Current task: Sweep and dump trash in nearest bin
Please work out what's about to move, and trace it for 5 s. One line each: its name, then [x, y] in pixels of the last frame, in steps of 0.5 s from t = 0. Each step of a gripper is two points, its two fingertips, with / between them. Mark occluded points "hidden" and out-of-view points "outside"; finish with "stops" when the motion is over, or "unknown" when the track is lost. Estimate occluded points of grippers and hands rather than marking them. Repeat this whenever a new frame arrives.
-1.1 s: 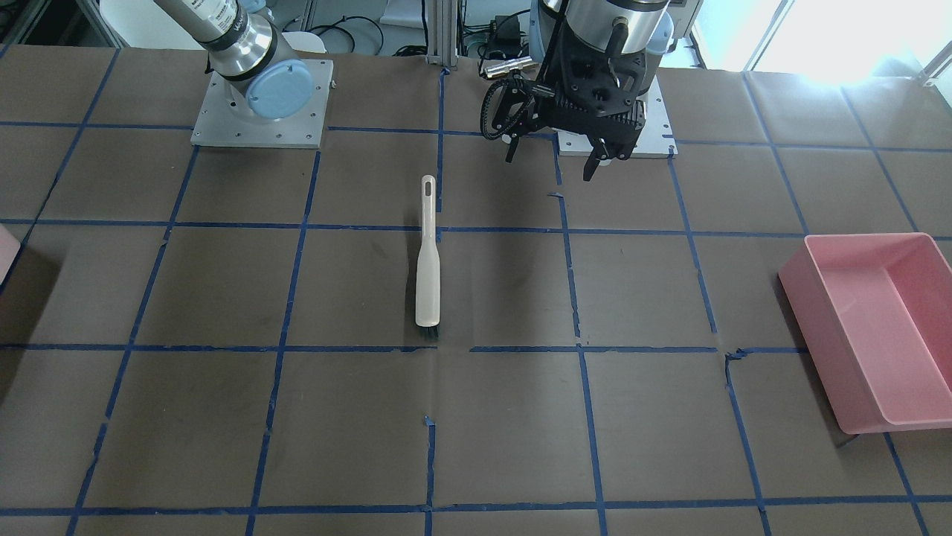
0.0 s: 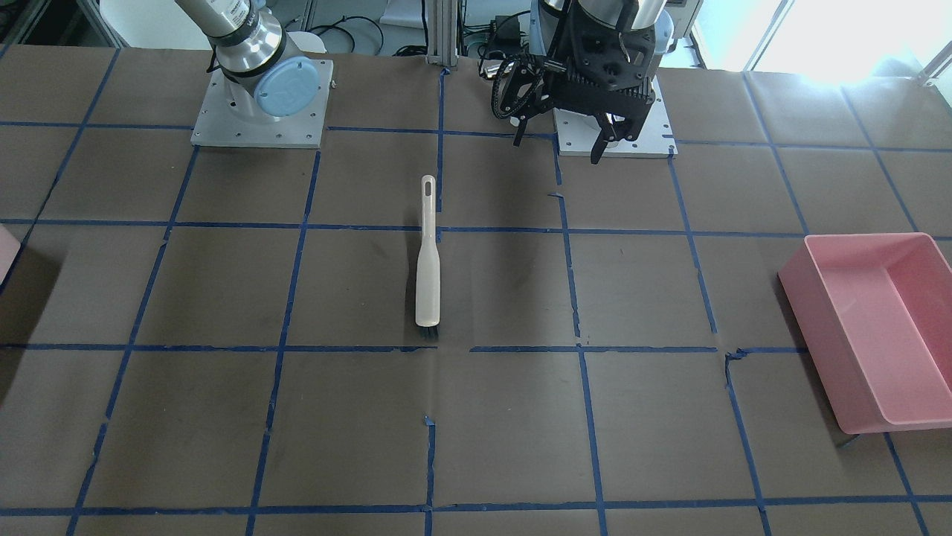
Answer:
white dustpan: hidden hidden hidden hidden hidden [37, 349] [117, 402] [197, 455] [263, 483] [318, 488] [372, 494]
robot's left gripper: [591, 159]/[520, 143] [602, 166]/[530, 151] [623, 166]/[550, 156] stops
robot's right gripper: outside outside outside outside outside outside outside [97, 390]/[70, 408] [176, 413]/[151, 429] [232, 420]/[207, 432] [321, 403]/[298, 412]

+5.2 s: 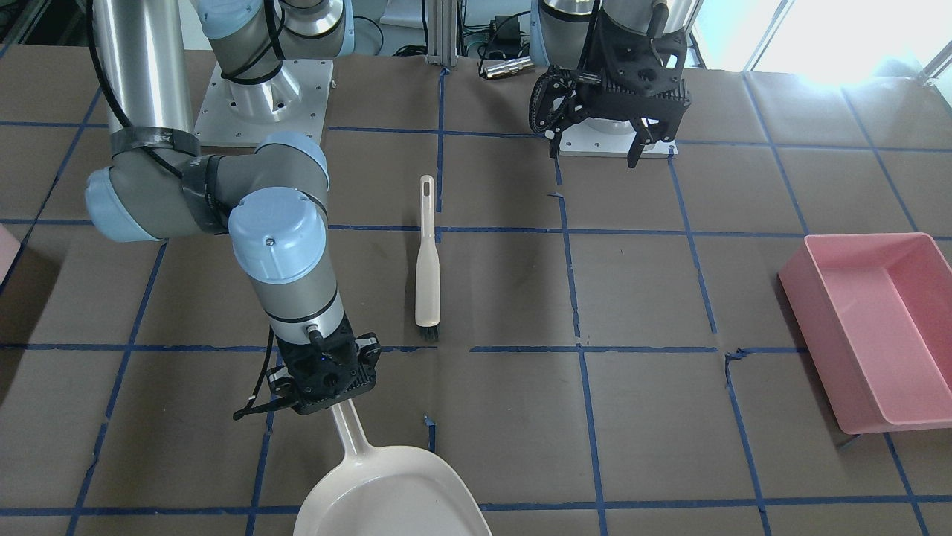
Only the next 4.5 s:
white dustpan: [390, 496] [414, 480] [439, 464] [459, 449] stops
robot's right gripper: [351, 392]/[329, 400] [403, 364]/[383, 371] [430, 349]/[411, 356] [431, 339]/[411, 345] [438, 335]/[413, 341] [413, 350]/[355, 362] [287, 373]/[219, 380] [221, 284]/[149, 286] [253, 172]/[178, 175] [271, 187]/[196, 192]

